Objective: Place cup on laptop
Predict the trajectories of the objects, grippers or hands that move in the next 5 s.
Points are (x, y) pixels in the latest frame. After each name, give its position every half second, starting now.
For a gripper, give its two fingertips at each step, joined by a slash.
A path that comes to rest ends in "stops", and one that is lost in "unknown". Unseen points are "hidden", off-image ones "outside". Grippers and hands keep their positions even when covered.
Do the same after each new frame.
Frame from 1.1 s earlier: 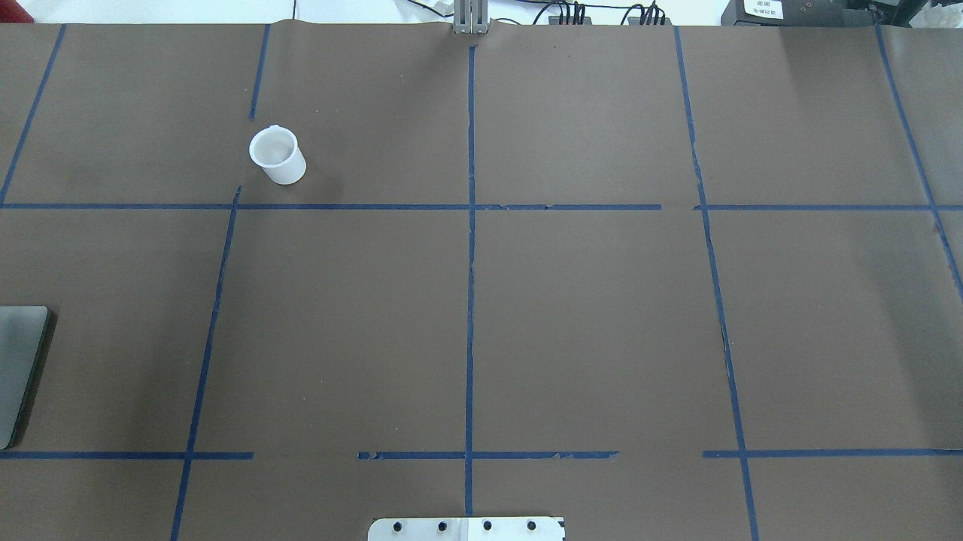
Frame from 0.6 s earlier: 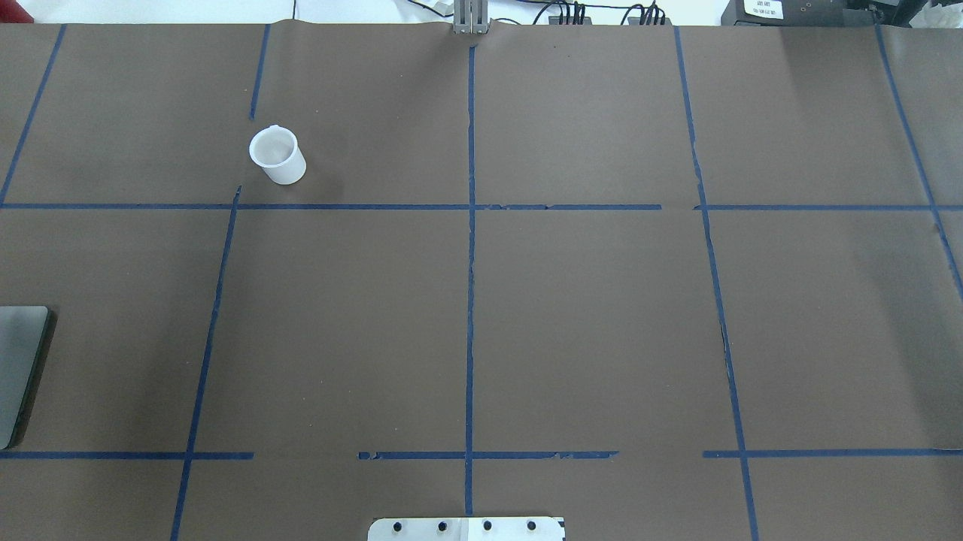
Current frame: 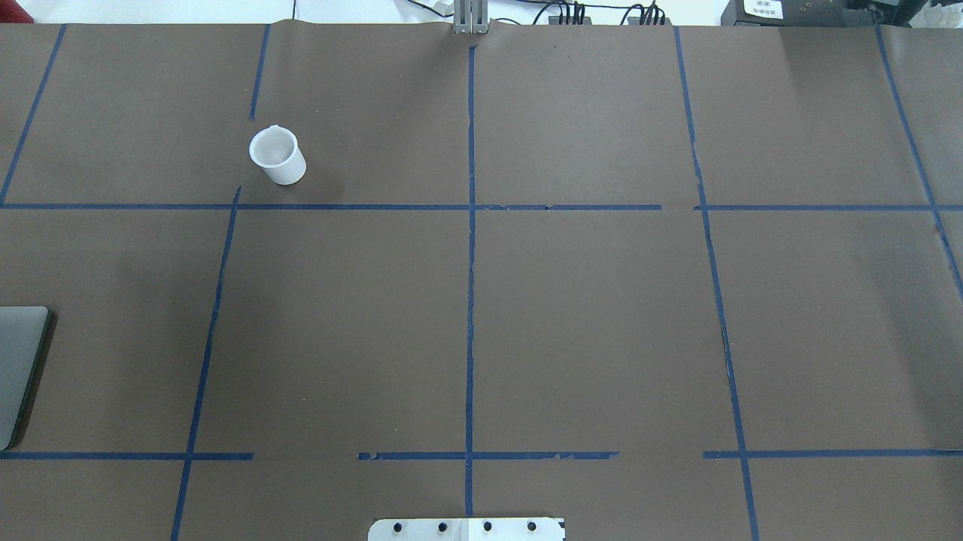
white cup: (278, 155) (278, 155) (278, 155) (278, 155) (278, 155) (272, 147) (263, 137) (141, 141) (3, 225) hidden hidden
gripper: outside (96, 93)/(154, 99) (147, 107)/(202, 111) (206, 122)/(259, 124) (251, 137)/(300, 137) (254, 128)/(287, 128) (254, 110)/(266, 110) (154, 101)/(169, 102) outside outside outside

